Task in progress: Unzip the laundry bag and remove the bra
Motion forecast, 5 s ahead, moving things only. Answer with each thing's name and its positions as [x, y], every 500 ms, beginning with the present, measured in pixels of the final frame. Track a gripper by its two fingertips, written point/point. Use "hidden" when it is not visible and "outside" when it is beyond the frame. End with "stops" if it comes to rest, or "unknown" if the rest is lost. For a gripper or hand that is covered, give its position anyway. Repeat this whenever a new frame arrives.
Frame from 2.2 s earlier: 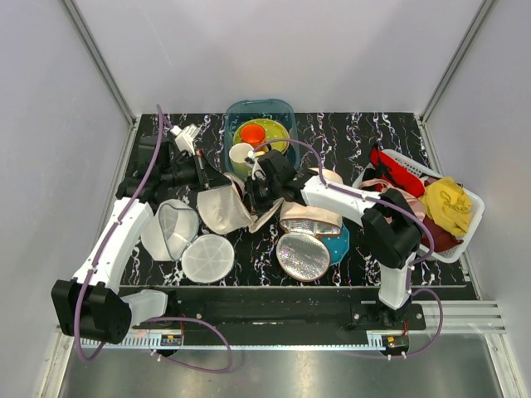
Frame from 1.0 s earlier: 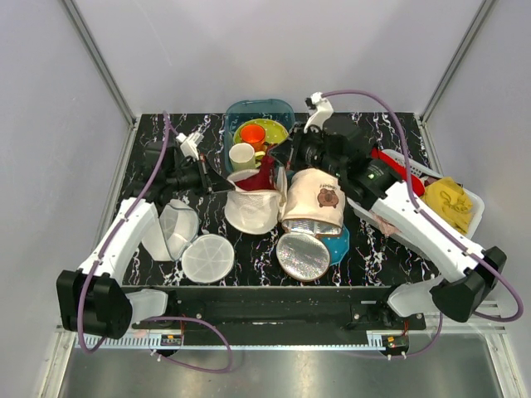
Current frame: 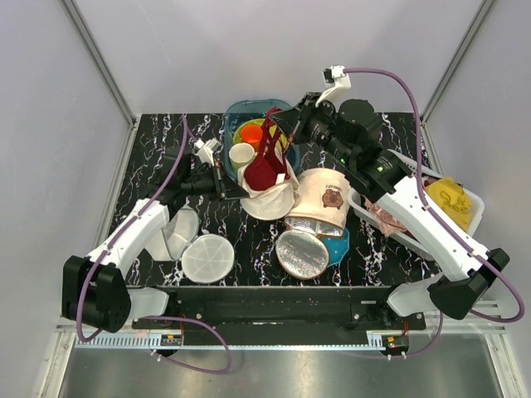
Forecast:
cream mesh laundry bag: [269, 187] [271, 189] [274, 194] [271, 205] [258, 200] [249, 190] [251, 190] [249, 191] [248, 195] [247, 199] [247, 209]
dark red bra: [265, 159] [265, 147] [263, 131] [285, 142] [336, 150] [377, 157] [399, 192] [402, 192] [406, 189] [409, 185] [403, 192]
white bra: hidden hidden hidden [262, 206] [248, 192] [240, 177] [240, 179] [238, 180] [238, 185] [237, 192] [237, 203]
robot's left gripper: [249, 194]/[249, 194] [250, 195]/[250, 195] [250, 198]/[250, 198] [249, 200]/[249, 200] [244, 189]/[244, 189] [231, 164]/[231, 164] [228, 167]/[228, 167] [226, 164]/[226, 164] [227, 165]/[227, 165] [226, 180]/[226, 180] [225, 196]/[225, 196]
robot's right gripper: [273, 114]/[273, 114] [275, 108]/[275, 108] [286, 107]/[286, 107] [290, 100]/[290, 100] [321, 97]/[321, 97] [388, 125]/[388, 125] [425, 154]/[425, 154] [441, 161]/[441, 161] [442, 153]/[442, 153] [451, 141]/[451, 141] [425, 180]/[425, 180]

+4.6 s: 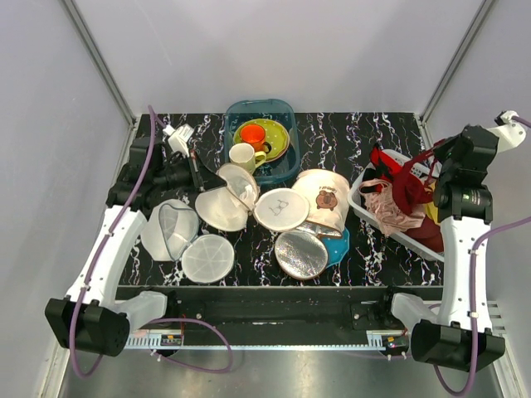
cream mesh laundry bag: [247, 201] [247, 211] [238, 212] [234, 214] [230, 215] [232, 215] [232, 216] [236, 214] [254, 201] [265, 204] [252, 229]
dark red bra: [410, 184] [401, 194] [406, 192] [404, 191] [402, 189] stops
white bra: [237, 194] [237, 206] [232, 210] [231, 210] [231, 211] [234, 209] [235, 209] [243, 204] [256, 179] [319, 125] [396, 125]
robot's left gripper: [226, 182]/[226, 182] [225, 196]/[225, 196] [224, 197]/[224, 197] [224, 198]/[224, 198] [224, 197]/[224, 197] [228, 197]/[228, 197] [230, 197]/[230, 197] [229, 197]/[229, 197] [231, 195]/[231, 195] [239, 201]/[239, 201] [238, 201]/[238, 201]
robot's right gripper: [451, 140]/[451, 140] [419, 185]/[419, 185] [406, 190]/[406, 190] [408, 176]/[417, 190] [397, 153]/[411, 170] [276, 183]/[291, 187] [236, 188]/[250, 190] [238, 204]/[245, 205] [274, 151]/[274, 151] [337, 79]/[337, 79] [422, 75]/[422, 75]

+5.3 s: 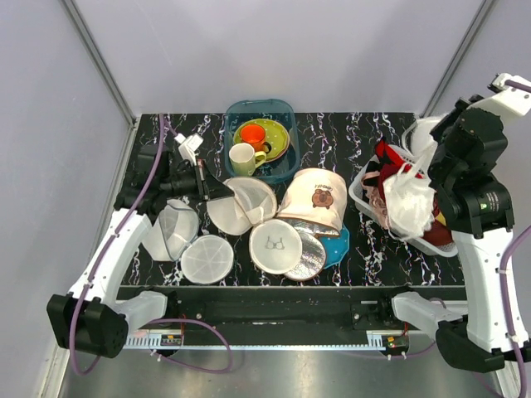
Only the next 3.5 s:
cream mesh laundry bag: [256, 222] [234, 203] [216, 188] [203, 180] [178, 154] [183, 160] [183, 174] [183, 175]
white bra: [413, 187] [435, 196] [452, 203] [453, 200] [454, 200] [452, 199] [445, 199] [442, 197]
robot's left gripper: [234, 192]/[234, 192] [220, 171]/[220, 171] [216, 167]/[216, 167] [199, 152]/[199, 152] [165, 126]/[165, 126] [171, 131]/[171, 131] [164, 135]/[176, 116] [162, 131]/[179, 117]
robot's right gripper: [461, 110]/[461, 110] [479, 144]/[479, 144] [429, 195]/[429, 195] [418, 192]/[418, 192] [414, 194]/[414, 194] [408, 187]/[411, 192] [410, 160]/[426, 182] [413, 142]/[434, 164]

